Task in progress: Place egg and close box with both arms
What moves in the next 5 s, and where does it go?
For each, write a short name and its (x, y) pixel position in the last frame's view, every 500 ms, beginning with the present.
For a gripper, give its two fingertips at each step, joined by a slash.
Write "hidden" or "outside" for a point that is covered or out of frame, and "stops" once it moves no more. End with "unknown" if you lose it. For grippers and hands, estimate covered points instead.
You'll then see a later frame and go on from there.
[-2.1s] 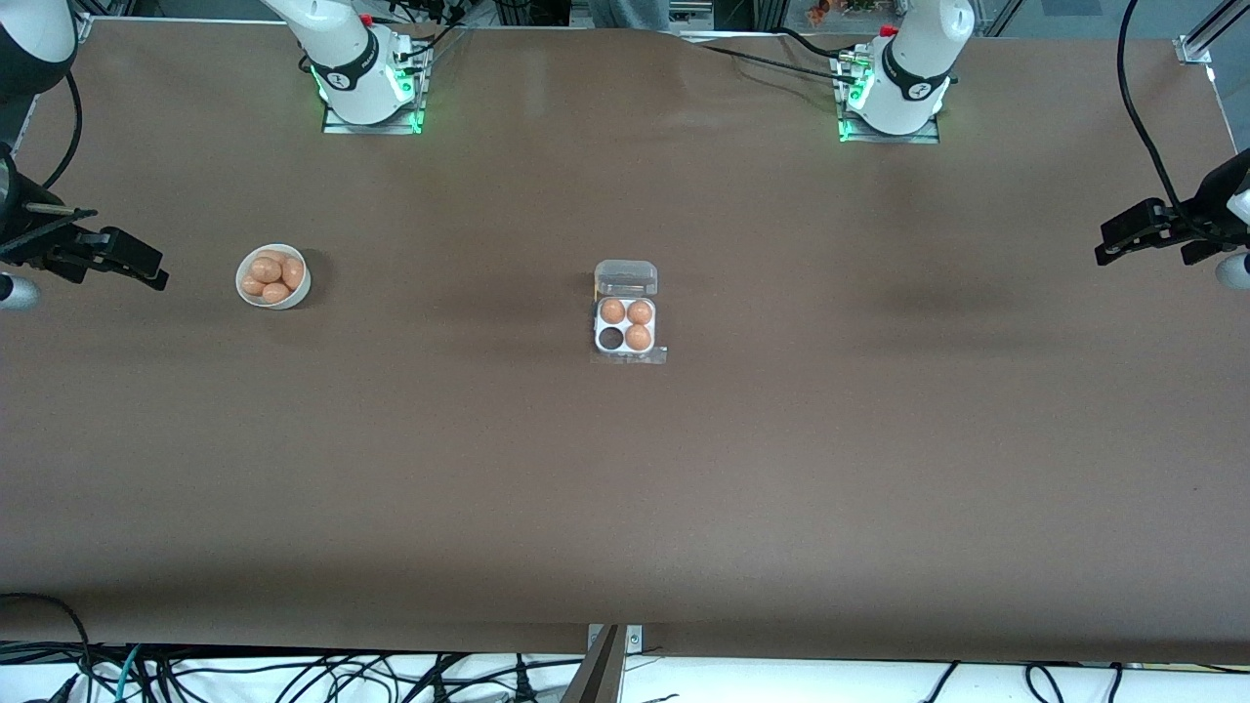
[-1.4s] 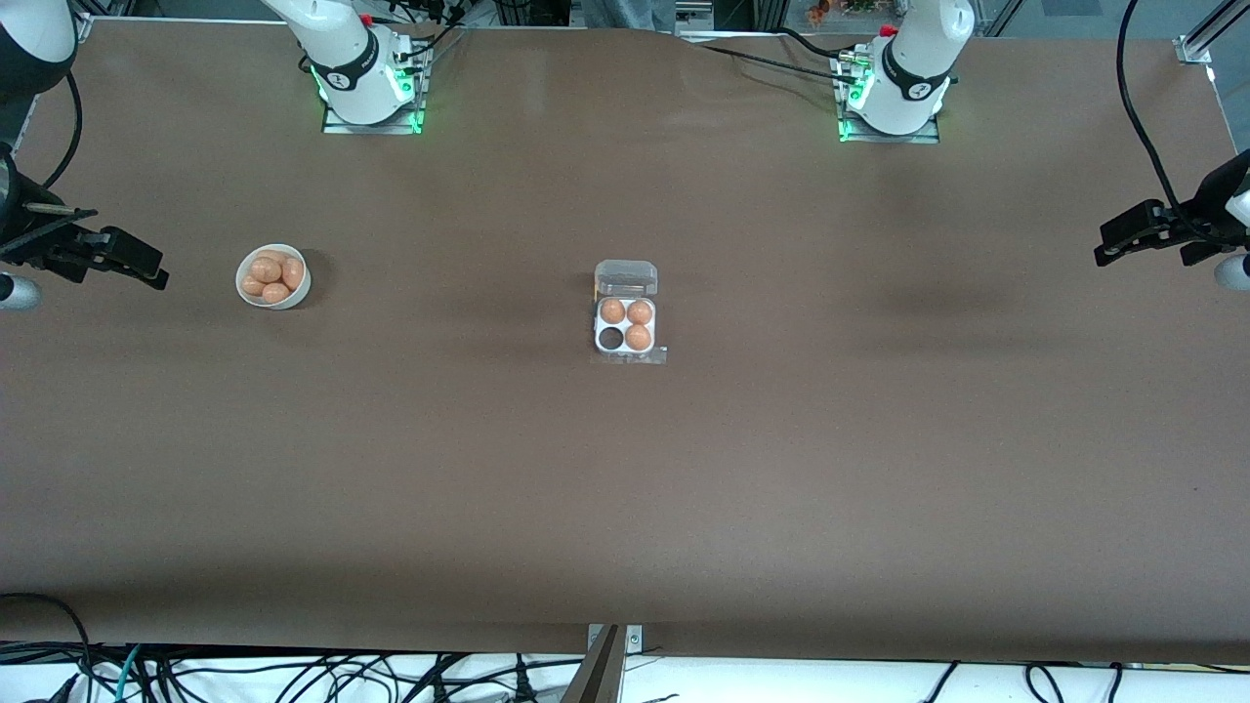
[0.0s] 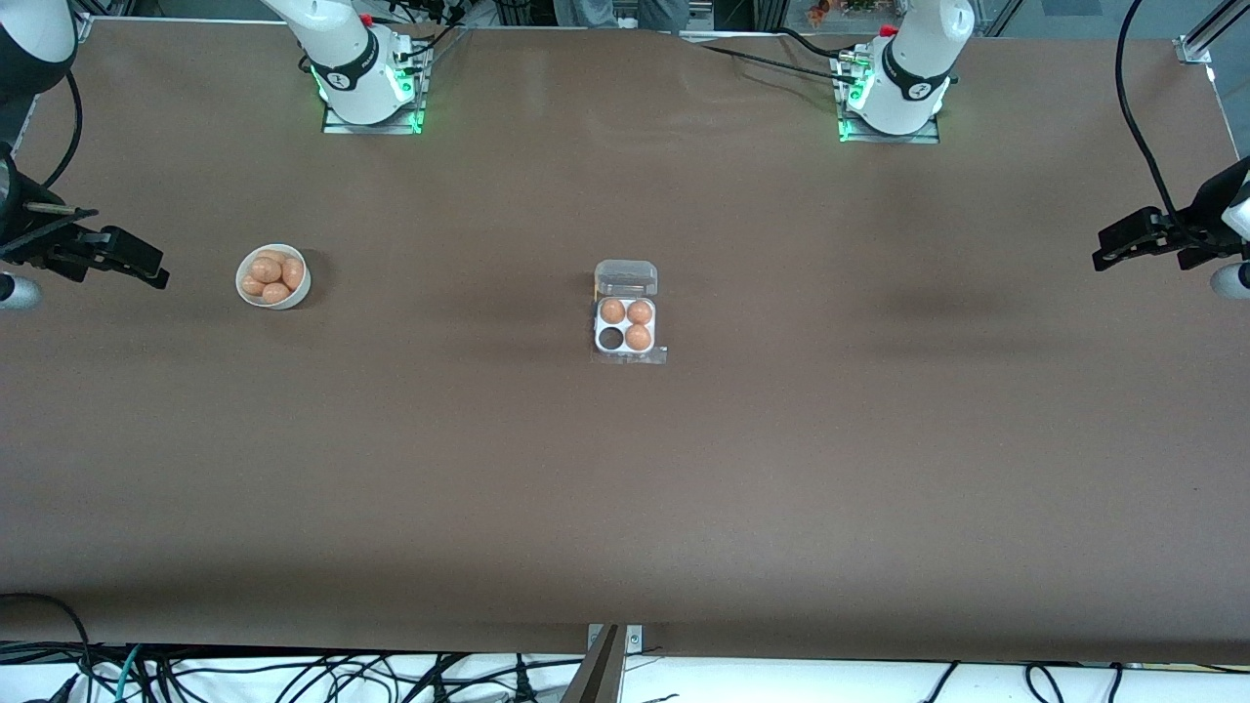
brown egg: (266, 269) (266, 269) (266, 269) (266, 269) (266, 269) (266, 269) (266, 269) (266, 269) (266, 269) (263, 269) (301, 286)
robot's right gripper: (87, 275)/(162, 282) (88, 275)/(162, 282) (162, 294)/(226, 299) (225, 290)/(281, 294) (245, 275)/(297, 279) (238, 268)/(288, 272) (240, 267)/(290, 270) (256, 270)/(282, 271) (255, 270)/(280, 271) (232, 268)/(259, 270) (269, 286)/(299, 289)

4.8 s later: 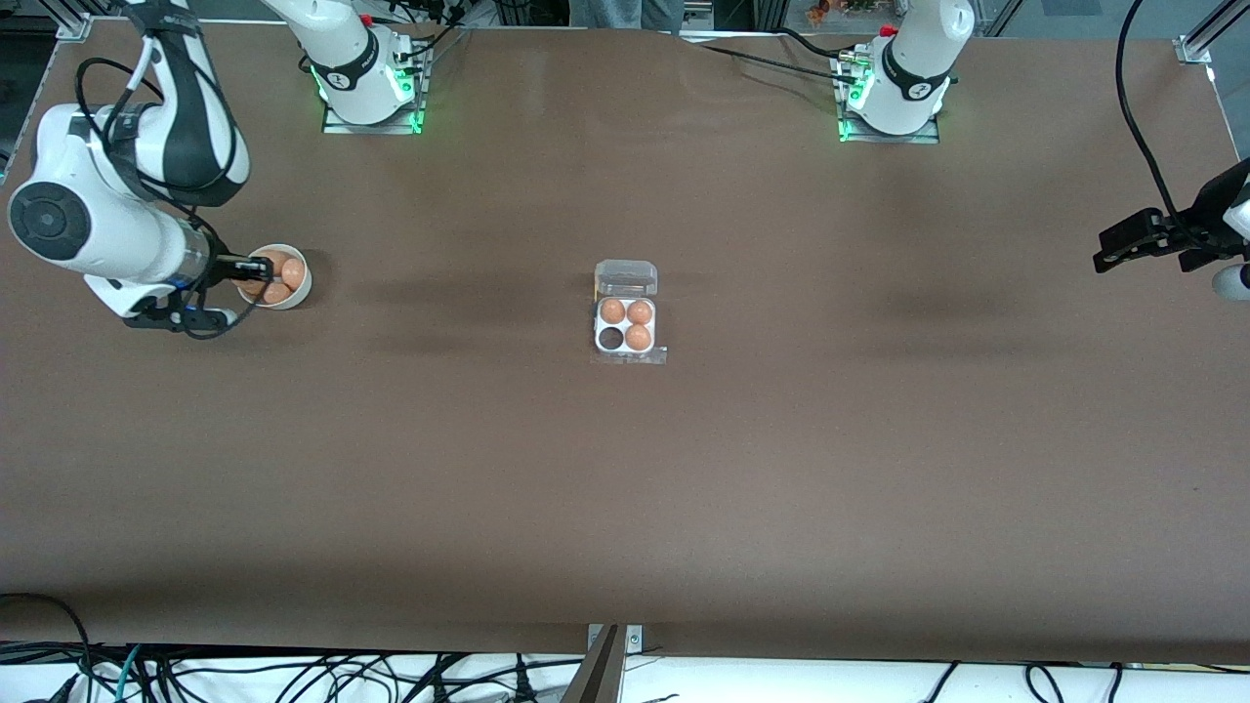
brown egg: (260, 271) (385, 316) (528, 338) (607, 338) stops
robot's left gripper: (1100, 264)/(1180, 262) (1101, 265)/(1182, 263) (1099, 268)/(1179, 266) (1103, 268)/(1182, 266) (1103, 268)/(1183, 266) (1100, 268)/(1180, 266) (1077, 267)/(1157, 269) (1058, 267)/(1138, 271) (927, 250)/(969, 254) (799, 218)/(814, 218) (722, 198)/(734, 197)
robot's right gripper: (237, 275)/(267, 276) (365, 315)/(395, 318) (503, 330)/(531, 338) (590, 331)/(614, 340) (605, 330)/(629, 339) (601, 325)/(625, 334) (601, 324)/(624, 334) (587, 320)/(634, 339) (548, 358)/(595, 380) (460, 377)/(512, 399) (346, 370)/(404, 386)

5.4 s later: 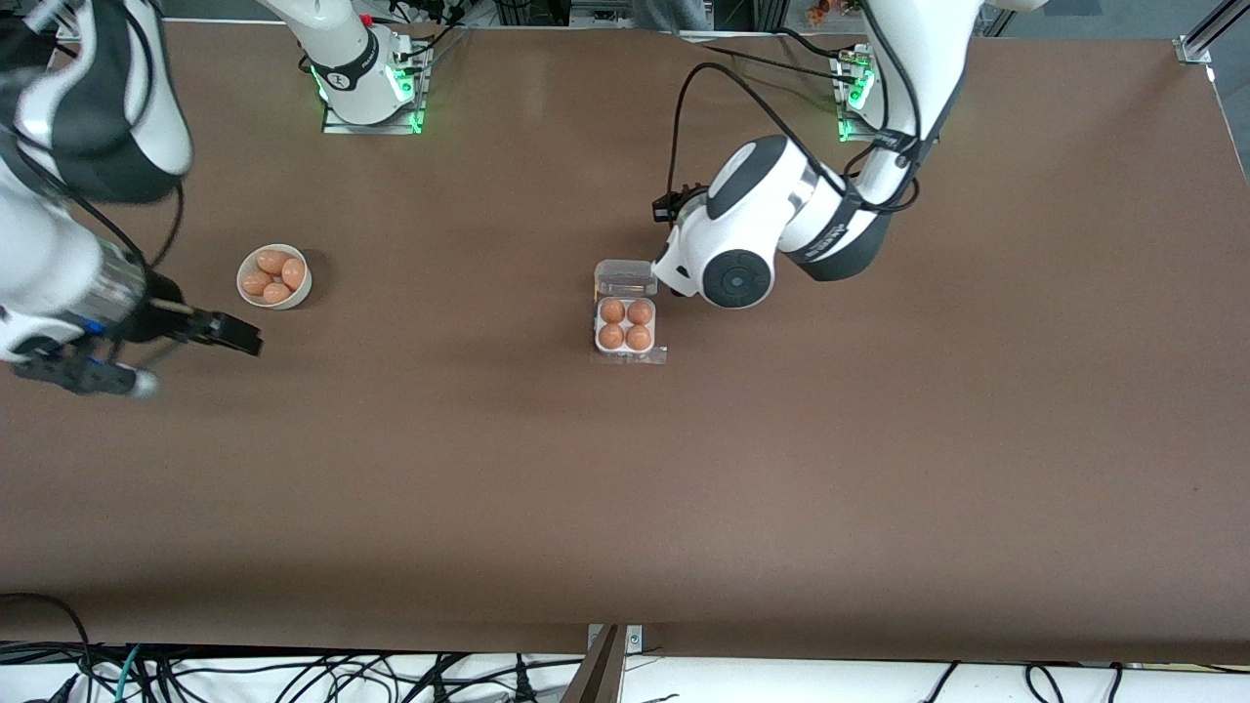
robot's left gripper: (686, 189)/(697, 187) (629, 199)/(638, 197) (613, 209)/(621, 208) (613, 235)/(619, 234) (618, 268)/(626, 266) (647, 318)/(666, 312) (808, 384)/(873, 374) (919, 410)/(990, 399) (1061, 381)/(1142, 381) (1083, 318)/(1162, 320) (1076, 254)/(1154, 257)
robot's right gripper: (192, 336)/(257, 349) (102, 268)/(174, 277) (101, 270)/(173, 280) (108, 257)/(181, 268) (105, 254)/(178, 265) stops

